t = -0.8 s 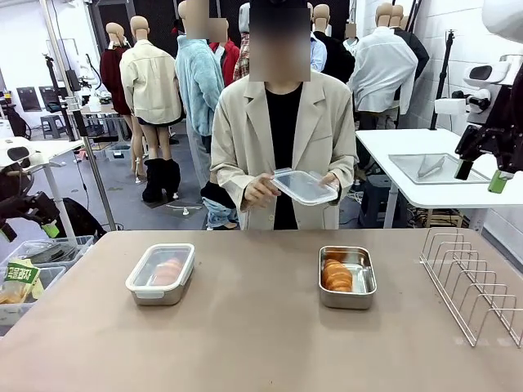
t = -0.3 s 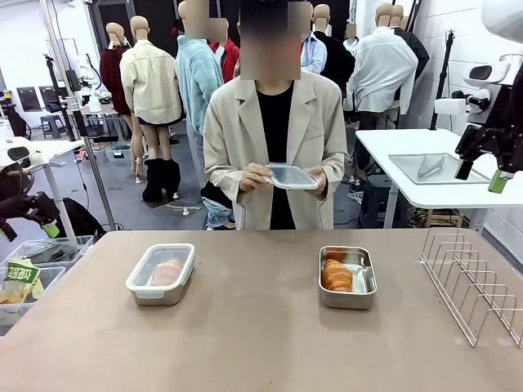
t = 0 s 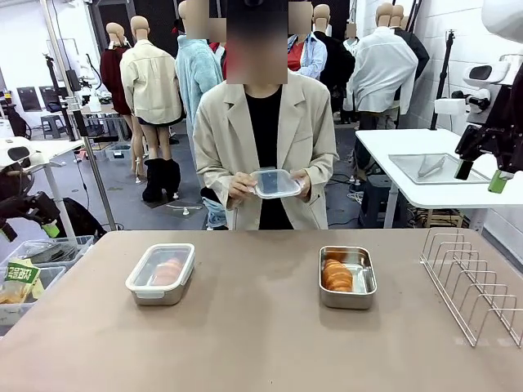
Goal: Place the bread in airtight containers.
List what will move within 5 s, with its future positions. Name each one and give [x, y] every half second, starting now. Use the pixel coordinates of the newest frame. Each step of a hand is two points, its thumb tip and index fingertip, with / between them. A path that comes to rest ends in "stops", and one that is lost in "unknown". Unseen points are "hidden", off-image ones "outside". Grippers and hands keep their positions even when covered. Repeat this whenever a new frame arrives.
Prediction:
clear plastic lid with latches: [275, 183] [271, 184] [283, 185] [306, 187] [334, 226] [346, 261] [348, 268] stops
hand on the left: [253, 177]/[257, 184] [248, 178]/[252, 185] [259, 179]/[265, 187] [289, 188]/[288, 196] [311, 223]/[301, 234] [322, 257]/[310, 276] [326, 269]/[315, 282] [337, 271]/[330, 281] [350, 271]/[349, 281] [337, 249]/[334, 257] [325, 227]/[320, 234]
hand on the right: [291, 175]/[297, 187] [287, 177]/[293, 187] [311, 185]/[308, 197] [333, 188]/[329, 197] [355, 217]/[363, 228] [365, 252]/[381, 261] [364, 267]/[385, 282] [359, 266]/[373, 279] [352, 261]/[359, 271] [344, 250]/[351, 261] [336, 239]/[344, 250]

